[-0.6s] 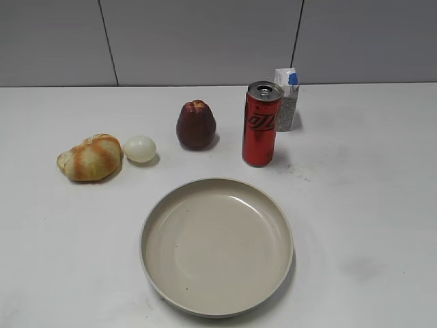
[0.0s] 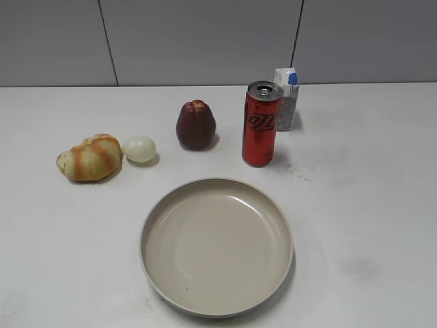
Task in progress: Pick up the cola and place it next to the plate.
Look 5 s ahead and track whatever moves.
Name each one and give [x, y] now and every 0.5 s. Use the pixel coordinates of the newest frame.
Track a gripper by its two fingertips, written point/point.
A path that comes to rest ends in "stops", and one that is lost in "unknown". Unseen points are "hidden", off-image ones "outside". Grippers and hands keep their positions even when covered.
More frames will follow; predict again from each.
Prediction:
red cola can: [262, 124] [262, 124] [262, 124] [262, 124] [262, 124] [261, 124] [246, 99] [220, 55] [107, 56] [85, 141] [97, 186]
robot's left gripper: outside outside [103, 5]/[142, 13] [231, 40]/[268, 54] [249, 78]/[283, 92] [250, 93]/[284, 106] [253, 96]/[278, 107] [236, 26]/[264, 39] outside [52, 123]/[86, 132] [69, 159]/[101, 170]

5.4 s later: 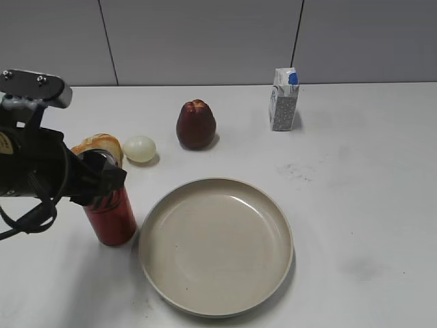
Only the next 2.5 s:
robot's left gripper: [85, 170]/[116, 182] [90, 172]/[123, 186] [76, 95]/[120, 110] outside outside outside

